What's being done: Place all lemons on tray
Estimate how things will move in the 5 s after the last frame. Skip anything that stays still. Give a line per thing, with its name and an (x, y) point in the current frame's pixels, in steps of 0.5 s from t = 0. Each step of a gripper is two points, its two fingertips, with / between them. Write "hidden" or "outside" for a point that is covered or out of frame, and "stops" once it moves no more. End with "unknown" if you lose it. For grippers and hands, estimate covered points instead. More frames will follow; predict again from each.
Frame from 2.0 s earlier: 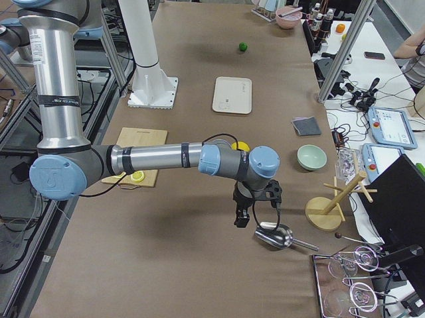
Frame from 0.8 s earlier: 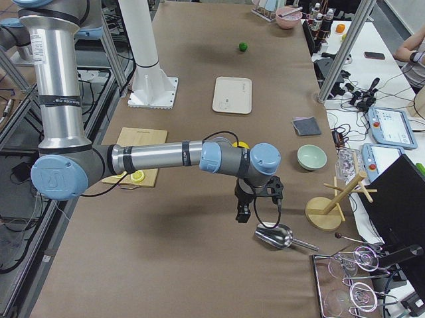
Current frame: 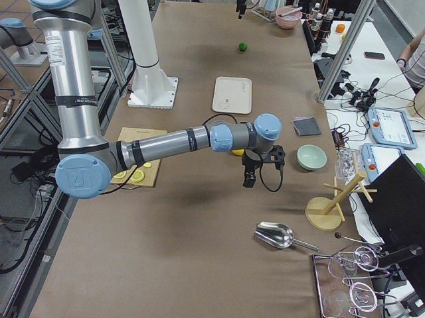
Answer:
yellow lemon: (240, 148) (240, 148) (240, 148) (240, 148) (240, 148) (239, 148) (238, 148) (238, 147) (238, 137) (238, 118) (236, 103)
green lime: (243, 47) (243, 47) (243, 47) (243, 47) (243, 47) (242, 45) (241, 40) (242, 29) (243, 27) (243, 33) (243, 39)
robot's left gripper: (237, 10)/(240, 17) (243, 26)/(245, 33) (249, 33)/(251, 40) (247, 38)/(249, 45) (244, 41)/(247, 47) (243, 44)/(244, 49) (241, 37)/(243, 42) (243, 26)/(244, 31) (245, 21)/(248, 27) (245, 30)/(247, 35) (243, 37)/(246, 43)
robot's right gripper: (244, 166)/(245, 185) (247, 152)/(248, 170) (248, 138)/(248, 155) (246, 137)/(247, 153) (242, 138)/(243, 153) (241, 139)/(242, 154) (241, 141)/(242, 156) (240, 143)/(242, 156) (240, 137)/(242, 148) (236, 113)/(240, 124) (232, 96)/(238, 105)

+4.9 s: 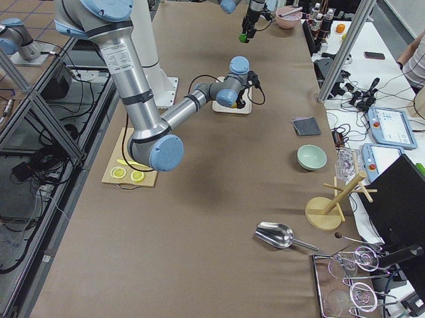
yellow lemon: (238, 103) (230, 100) (227, 98) (227, 97) (228, 96) (228, 93) (229, 91) hidden hidden hidden hidden
green lime: (243, 38) (244, 42) (244, 47) (241, 53) (239, 59) hidden hidden hidden hidden hidden hidden
robot's left gripper: (243, 36)/(246, 42) (244, 41)/(248, 47) (244, 44)/(248, 50) (241, 51)/(245, 57) (239, 57)/(243, 63) (236, 64)/(240, 70) (233, 71)/(238, 78) (232, 76)/(237, 82) (234, 75)/(238, 81) (242, 70)/(247, 76) (243, 67)/(251, 74)
robot's right gripper: (233, 98)/(238, 107) (228, 94)/(235, 102) (222, 94)/(230, 102) (221, 95)/(228, 102) (227, 91)/(234, 98) (227, 89)/(237, 98) (230, 89)/(240, 98) (234, 90)/(244, 100) (235, 91)/(245, 101) (238, 91)/(248, 102) (238, 93)/(248, 104)

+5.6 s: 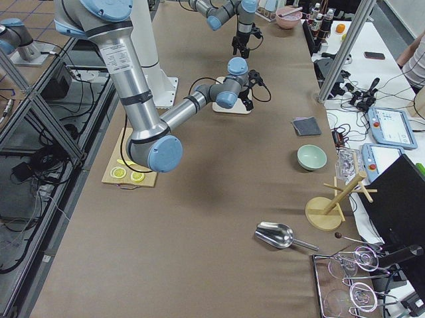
robot's left gripper: (236, 55)/(243, 63) (239, 35)/(242, 44) (241, 20)/(242, 28) (235, 13)/(235, 20) (226, 2)/(226, 9) outside outside outside outside stops
robot's right gripper: (239, 97)/(248, 109) (239, 113)/(246, 126) (237, 123)/(242, 137) (232, 147)/(235, 163) (226, 162)/(225, 181) (225, 176)/(224, 196) (224, 184)/(224, 206) (223, 188)/(223, 209) stops

